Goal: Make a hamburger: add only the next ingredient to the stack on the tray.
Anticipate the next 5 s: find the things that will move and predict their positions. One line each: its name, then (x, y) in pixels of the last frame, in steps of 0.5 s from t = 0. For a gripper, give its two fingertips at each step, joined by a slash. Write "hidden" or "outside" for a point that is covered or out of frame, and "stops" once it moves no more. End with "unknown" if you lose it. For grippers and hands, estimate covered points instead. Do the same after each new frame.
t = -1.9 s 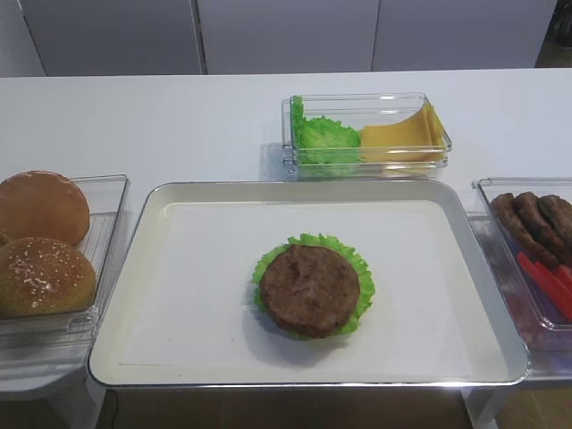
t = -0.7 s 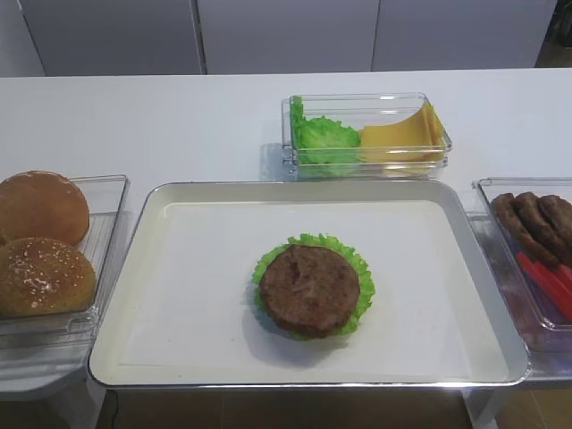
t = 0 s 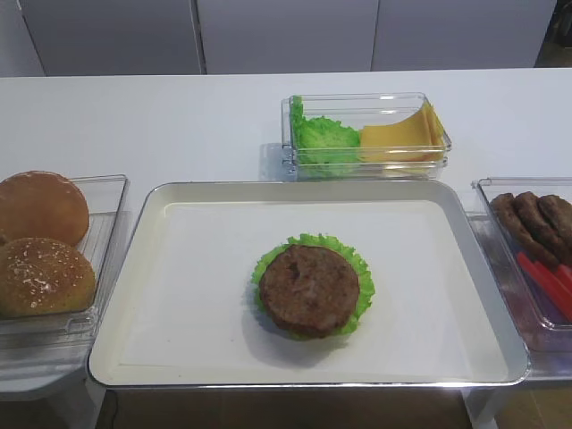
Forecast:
sesame top bun: hidden hidden hidden hidden hidden hidden hidden (0, 158) (47, 158) (159, 159) (229, 177)
robot's left gripper: outside outside outside outside outside outside outside outside (18, 132)/(29, 126) (146, 142)/(156, 137) (203, 155)/(212, 149)

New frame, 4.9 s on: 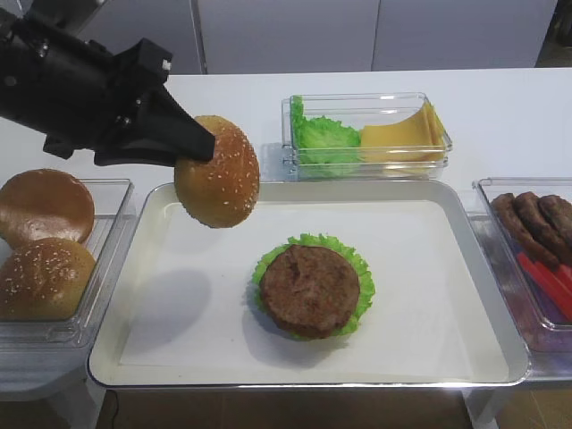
sesame top bun: (216, 172) (295, 204) (325, 228) (320, 249) (318, 244) (324, 251) (329, 261) (324, 260) (319, 259) stops
robot's left gripper: (198, 156)/(208, 151) (278, 179)/(288, 173) (301, 222)/(309, 215) (299, 235)/(306, 228) (295, 232)/(301, 223) (300, 244)/(306, 235) (308, 247)/(314, 239) (292, 237)/(297, 228) (291, 243)/(297, 235) (291, 244)/(297, 236) (295, 239)/(300, 230)

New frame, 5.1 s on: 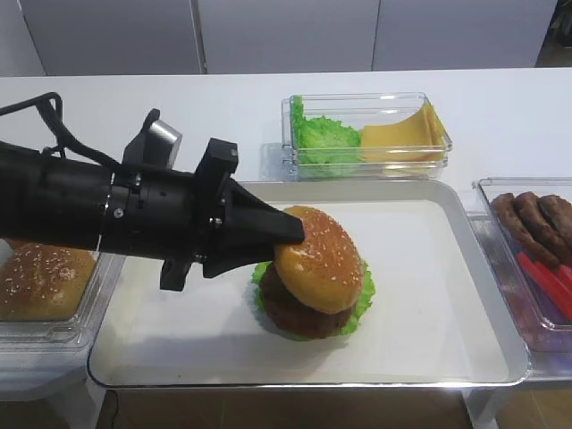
sesame top bun: (317, 259) (314, 262) (314, 263) (309, 266) (310, 270) (311, 274) (312, 277) (312, 278) (319, 278) stops
robot's left gripper: (294, 243)/(300, 235) (290, 248)/(295, 240) (290, 248)/(295, 240) (282, 255)/(299, 231) (267, 263)/(298, 229) (255, 260)/(289, 227) (269, 269)/(304, 235) (268, 265)/(302, 230) (270, 262)/(304, 226) (250, 255)/(284, 229) (168, 274)/(211, 267)

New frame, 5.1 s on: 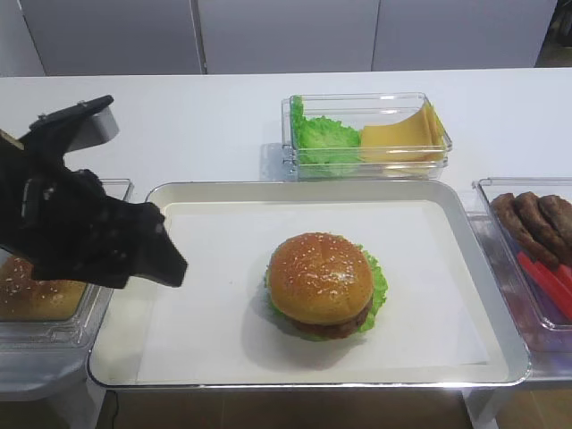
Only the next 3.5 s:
robot's left gripper: (142, 276)/(187, 272) (6, 245)/(56, 246) outside outside stops

